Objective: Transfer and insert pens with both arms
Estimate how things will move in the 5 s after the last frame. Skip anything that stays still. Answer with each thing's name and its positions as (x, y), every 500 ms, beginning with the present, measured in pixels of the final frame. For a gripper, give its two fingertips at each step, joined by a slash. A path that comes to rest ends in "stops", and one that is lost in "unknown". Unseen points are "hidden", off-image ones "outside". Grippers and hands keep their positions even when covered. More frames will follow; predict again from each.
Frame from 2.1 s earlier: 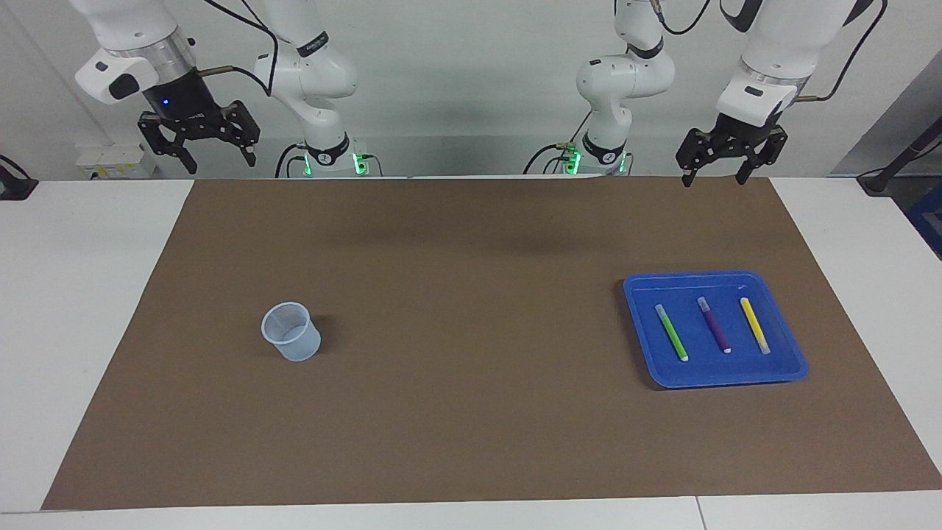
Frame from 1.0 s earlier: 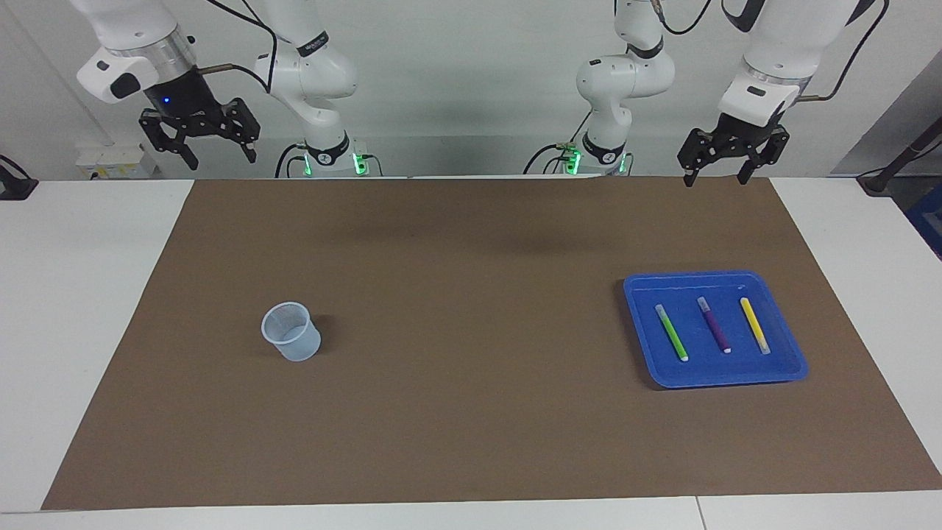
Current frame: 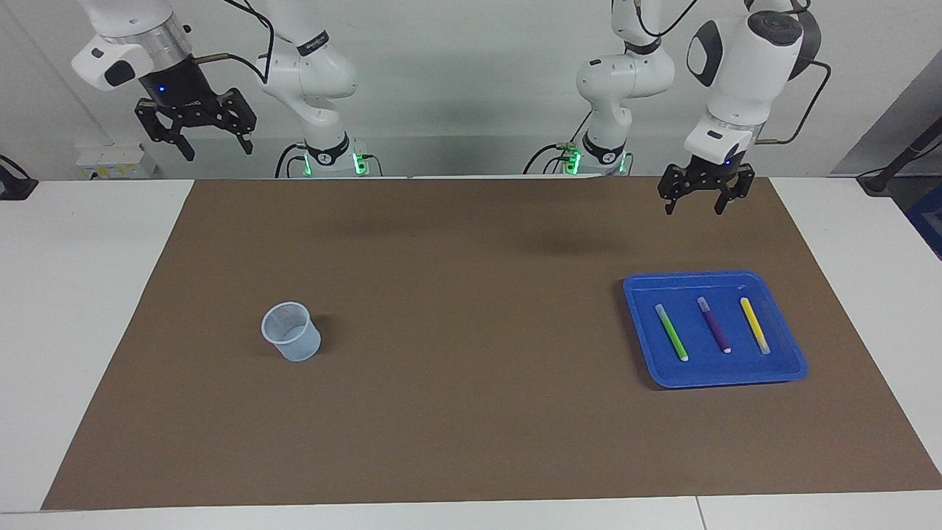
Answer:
green pen: (671, 333) (671, 333) (671, 333) (671, 333) (671, 333) (671, 333) (671, 333) (676, 334) (685, 336) (695, 338) (681, 338)
robot's left gripper: (671, 212)/(716, 211) (659, 238)/(702, 238) (647, 268)/(686, 267) (649, 300)/(678, 298) (656, 308)/(676, 305) (656, 314)/(675, 311) (661, 319)/(669, 318) (662, 319)/(668, 318) (675, 319)/(682, 318) (688, 320)/(695, 320) (661, 318)/(669, 320)
robot's right gripper: (193, 157)/(247, 151) (196, 163)/(250, 156) (223, 185)/(272, 177) (285, 201)/(323, 199) (325, 206)/(355, 212) (353, 208)/(380, 220) (356, 223)/(378, 237) (356, 219)/(379, 234) (361, 219)/(385, 232) (379, 222)/(401, 236) (390, 222)/(415, 233)

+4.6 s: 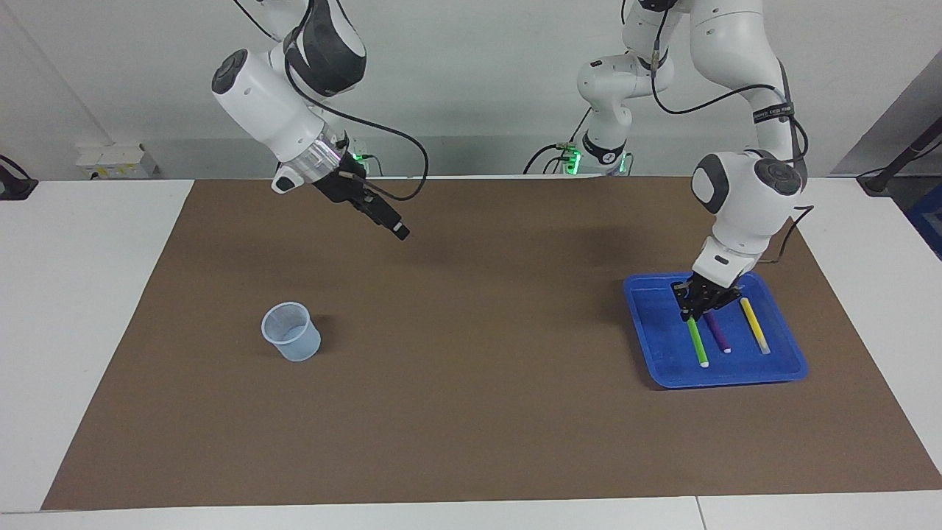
green pen: (696, 339) (678, 338) (630, 329) (571, 314) (543, 304) (523, 294) (508, 286) (502, 281) stops
robot's left gripper: (686, 319)/(694, 319) (657, 319)/(665, 321) (617, 315)/(625, 319) (577, 304)/(584, 309) (542, 292)/(548, 298) (531, 287)/(537, 293) (513, 271)/(519, 278) stops
robot's right gripper: (382, 222)/(404, 236) (390, 222)/(415, 232) (396, 236)/(423, 244) (423, 271)/(452, 278) (462, 284)/(495, 286) (478, 293)/(505, 294) (483, 300)/(508, 301) (487, 300)/(509, 301) (492, 297)/(515, 298) (488, 294)/(507, 294) (487, 295)/(503, 296)

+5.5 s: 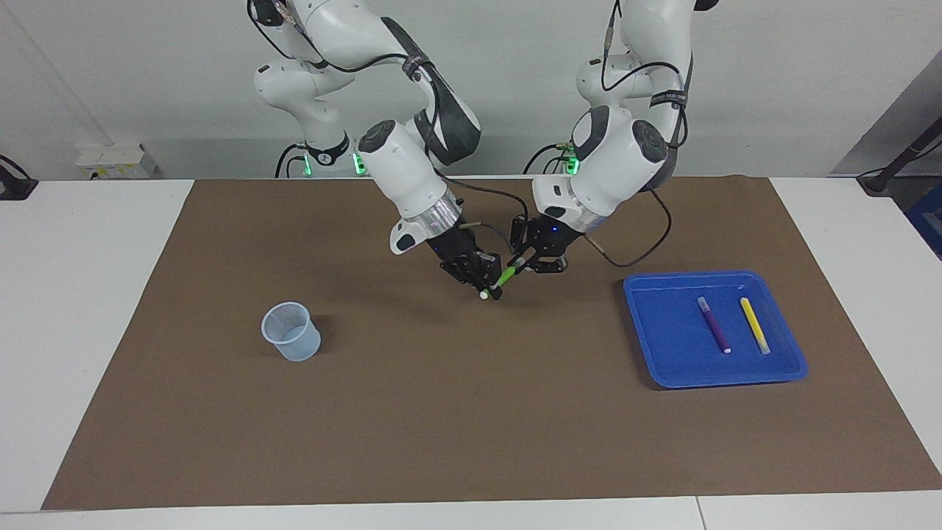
green pen: (502, 278) (502, 279) (500, 280) (477, 284) (394, 293) (305, 290) (263, 290) (255, 302) (259, 322) (265, 330) (275, 330)
robot's left gripper: (511, 267)/(517, 273) (512, 267)/(517, 273) (503, 257)/(526, 279) (515, 254)/(547, 284) (557, 269)/(593, 297) (581, 270)/(618, 291) (608, 276)/(647, 289) (648, 272)/(689, 270) (695, 280)/(735, 273) (711, 289)/(748, 284) (712, 304)/(746, 299)
robot's right gripper: (489, 296)/(499, 297) (490, 297)/(496, 298) (485, 300)/(492, 301) (460, 302)/(466, 303) (377, 316)/(385, 316) (286, 306)/(295, 305) (228, 299)/(237, 299) (236, 328)/(245, 328) (237, 341)/(245, 342) (246, 346)/(254, 347) (259, 347)/(267, 348)

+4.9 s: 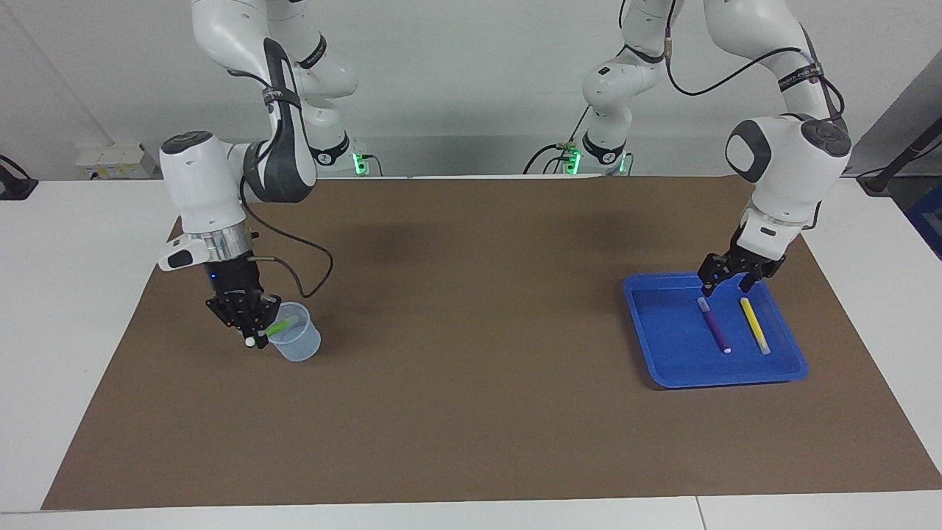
purple pen: (714, 325) (714, 325) (714, 325) (714, 325) (714, 325) (714, 325) (714, 325) (714, 325) (711, 329) (707, 335) (702, 341)
robot's left gripper: (709, 300)/(744, 295) (710, 313)/(743, 309) (709, 311)/(740, 307) (702, 310)/(731, 306) (701, 309)/(724, 306) (699, 314)/(719, 311) (700, 313)/(715, 311) (704, 313)/(711, 312) (713, 315)/(720, 314) (723, 319)/(730, 319) (707, 326)/(714, 327)
robot's right gripper: (259, 347)/(268, 347) (257, 349)/(265, 350) (258, 349)/(266, 350) (252, 348)/(271, 350) (235, 341)/(278, 345) (233, 308)/(280, 310) (261, 261)/(310, 260) (273, 223)/(322, 220) (272, 211)/(321, 208) (268, 211)/(317, 209) (276, 211)/(324, 207)

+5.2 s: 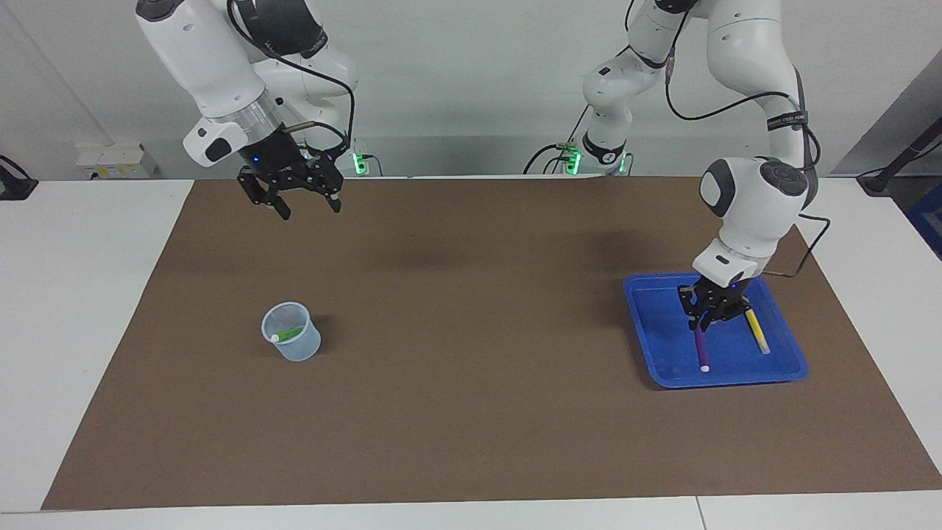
purple pen: (701, 343) (653, 340) (608, 330) (557, 318) (504, 304) (481, 297) (483, 297) (483, 297) (483, 297) (477, 302) (447, 315)
robot's left gripper: (695, 328)/(703, 329) (641, 325)/(649, 328) (601, 317)/(607, 321) (547, 306)/(554, 312) (514, 298)/(520, 303) (488, 290)/(494, 295) (489, 290)/(495, 296) (489, 290)/(495, 296) (489, 291)/(495, 296) (480, 276)/(511, 304) (519, 291)/(556, 319)
robot's right gripper: (288, 216)/(335, 209) (339, 258)/(382, 248) (397, 298)/(438, 290) (436, 312)/(475, 305) (460, 310)/(488, 306) (471, 305)/(498, 301) (470, 311)/(489, 309) (472, 313)/(482, 311) (473, 313)/(480, 312) (473, 314)/(480, 313) (435, 332)/(443, 331)

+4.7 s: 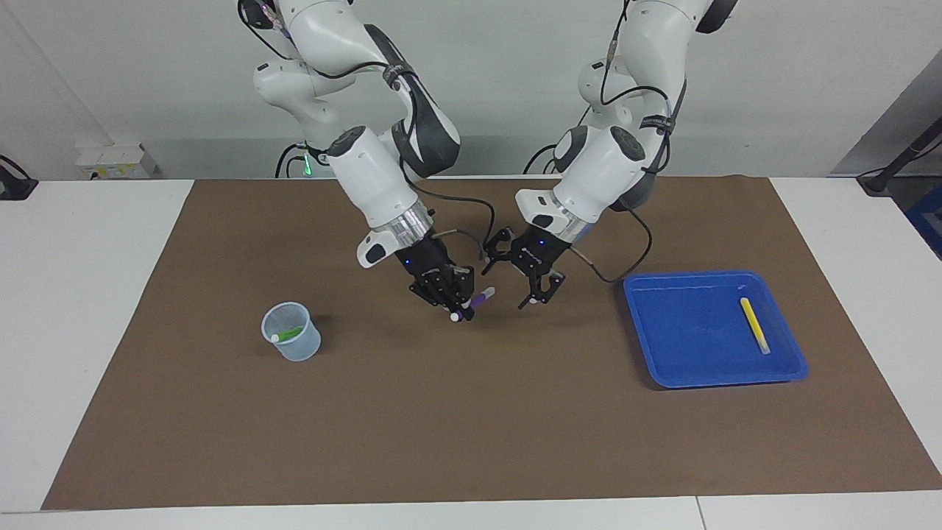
purple pen: (473, 305) (429, 322) (333, 309) (279, 304) (267, 309) (271, 322) (279, 329) (288, 334) stops
robot's left gripper: (485, 277)/(519, 307) (549, 299)/(587, 325) (590, 305)/(629, 325) (658, 311)/(701, 317) (696, 317)/(735, 314) (734, 344)/(772, 338) (765, 352)/(803, 345) (762, 350)/(801, 347) (757, 349)/(793, 347) (750, 345)/(782, 343) (746, 343)/(775, 341)
robot's right gripper: (464, 318)/(471, 318) (398, 342)/(406, 341) (297, 339)/(306, 338) (263, 300)/(272, 299) (253, 324)/(263, 324) (258, 333)/(267, 333) (261, 340)/(270, 340) (252, 340)/(283, 340) (256, 330)/(304, 329) (292, 304)/(341, 303) (297, 263)/(346, 261)

